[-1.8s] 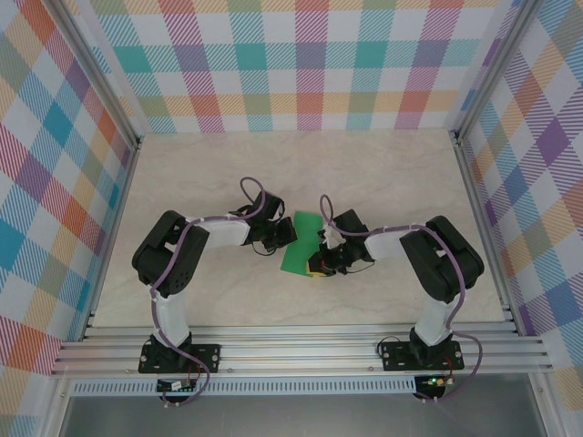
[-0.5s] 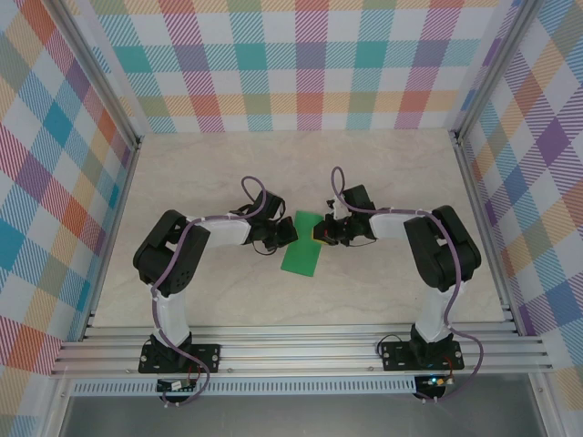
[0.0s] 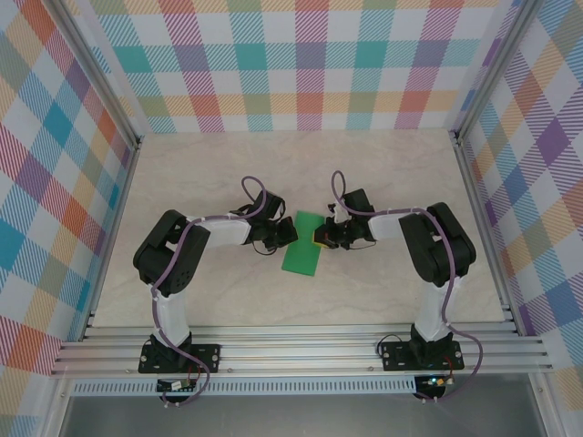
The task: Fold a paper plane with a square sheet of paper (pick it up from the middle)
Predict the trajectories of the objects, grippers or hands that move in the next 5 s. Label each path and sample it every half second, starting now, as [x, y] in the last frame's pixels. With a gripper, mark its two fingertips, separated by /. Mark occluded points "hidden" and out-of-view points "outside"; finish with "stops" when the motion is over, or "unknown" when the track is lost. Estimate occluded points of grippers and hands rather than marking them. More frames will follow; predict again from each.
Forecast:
robot's left gripper: [296, 240]/[296, 240] [296, 240]/[297, 240] [297, 240]/[297, 240] [297, 240]/[297, 240] [297, 240]/[297, 240] [297, 240]/[297, 240] [297, 240]/[297, 240] [297, 240]/[297, 240] [297, 240]/[297, 240] [285, 240]/[295, 236] [241, 250]/[253, 243]
robot's right gripper: [313, 240]/[313, 240] [318, 234]/[318, 234] [317, 222]/[317, 222] [320, 225]/[320, 225] [323, 217]/[323, 218] [320, 215]/[321, 216] [319, 222]/[320, 222] [323, 217]/[324, 218] [325, 217]/[326, 218] [328, 215]/[337, 217] [309, 244]/[323, 236]

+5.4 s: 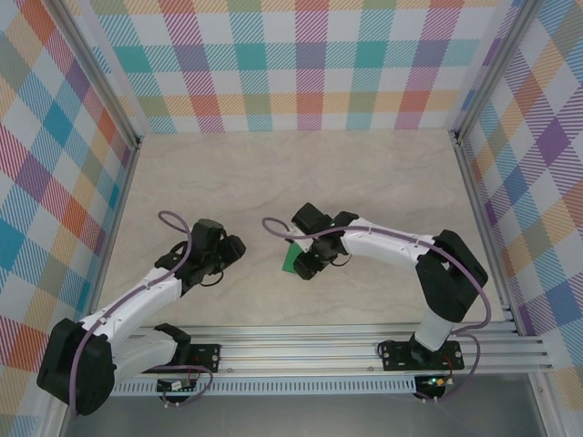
robot's left gripper: [227, 255]/[239, 246] [218, 259]/[230, 249] [218, 260]/[231, 250] [219, 261]/[231, 250] [245, 257]/[257, 245] [280, 240]/[292, 229] [297, 244]/[303, 239] [301, 240]/[302, 239] stops
robot's right gripper: [302, 272]/[313, 260] [298, 280]/[306, 265] [297, 275]/[304, 262] [298, 267]/[304, 257] [301, 267]/[307, 256] [302, 268]/[309, 257] [302, 268]/[310, 257] [303, 268]/[315, 255] [293, 274]/[308, 262] [284, 269]/[300, 257] [292, 263]/[303, 255]

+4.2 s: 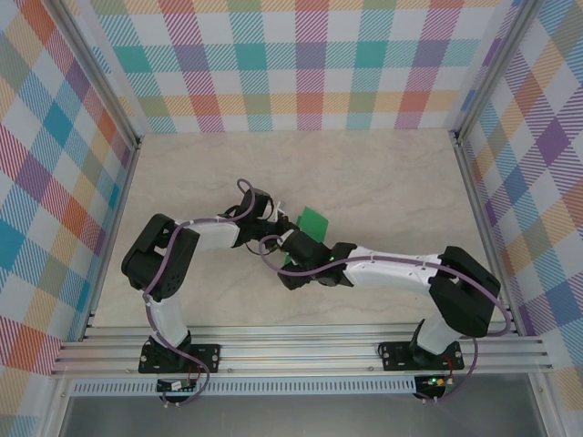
robot's left gripper: [302, 241]/[304, 240] [302, 242]/[304, 241] [302, 241]/[304, 240] [302, 242]/[304, 240] [303, 241]/[305, 240] [303, 240]/[305, 238] [302, 241]/[305, 239] [282, 237]/[298, 227] [275, 239]/[289, 232] [284, 241]/[294, 236] [297, 244]/[303, 241]
robot's right gripper: [286, 274]/[302, 261] [290, 266]/[303, 256] [292, 264]/[305, 255] [283, 261]/[299, 250] [284, 265]/[299, 254] [290, 262]/[300, 254] [295, 258]/[296, 258] [300, 258]/[300, 258] [307, 255]/[308, 254] [311, 252]/[312, 251] [314, 250]/[316, 250]

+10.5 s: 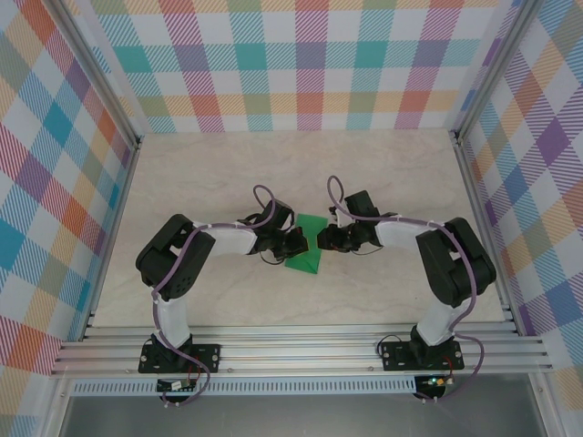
robot's right gripper: [317, 244]/[323, 245] [316, 250]/[318, 251] [308, 261]/[310, 262] [308, 264]/[311, 265] [309, 268]/[312, 269] [310, 272]/[313, 273] [312, 274]/[314, 275] [317, 279]/[318, 279] [310, 269]/[311, 270] stops

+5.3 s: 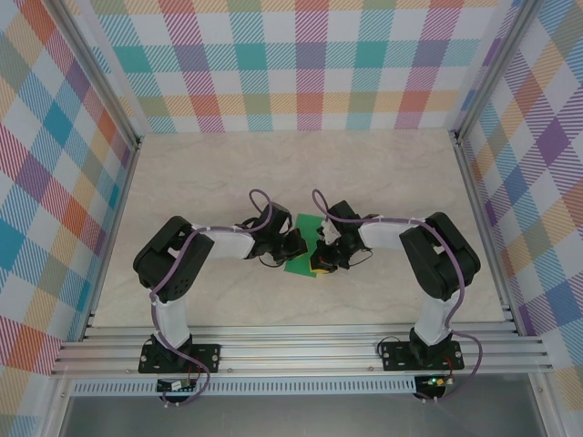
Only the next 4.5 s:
robot's left gripper: [306, 251]/[306, 251] [299, 244]/[299, 244] [294, 239]/[294, 239] [288, 227]/[288, 226] [302, 244]/[303, 244] stops
robot's right gripper: [311, 271]/[312, 271] [312, 271]/[312, 271] [312, 271]/[312, 271] [311, 271]/[311, 271] [312, 270]/[312, 270] [308, 262]/[309, 262] [303, 262]/[303, 262] [307, 269]/[308, 269] [314, 276]/[315, 276] [320, 276]/[324, 277]

